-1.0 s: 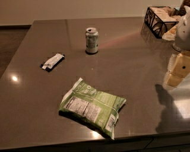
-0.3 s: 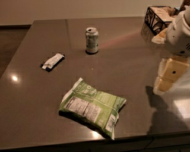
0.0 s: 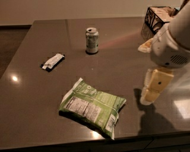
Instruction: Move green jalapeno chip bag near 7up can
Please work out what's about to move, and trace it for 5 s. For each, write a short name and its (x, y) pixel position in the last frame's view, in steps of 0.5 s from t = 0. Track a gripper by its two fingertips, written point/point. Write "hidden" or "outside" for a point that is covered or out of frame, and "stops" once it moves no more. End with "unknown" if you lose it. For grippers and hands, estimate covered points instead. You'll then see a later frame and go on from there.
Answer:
green jalapeno chip bag: (92, 107) (92, 107) (92, 107) (92, 107) (94, 98) (97, 84) (99, 69) (103, 60) (107, 50) (108, 51) (110, 56)
robot gripper: (145, 103)/(139, 49) (121, 117)/(116, 62) (103, 131)/(99, 75) (96, 133)/(95, 83) (95, 119)/(96, 81) (97, 96)/(99, 73) (99, 73)/(102, 65) (103, 63)/(104, 56) (106, 52)/(107, 46) (105, 52)/(107, 44) (104, 56)/(107, 40)

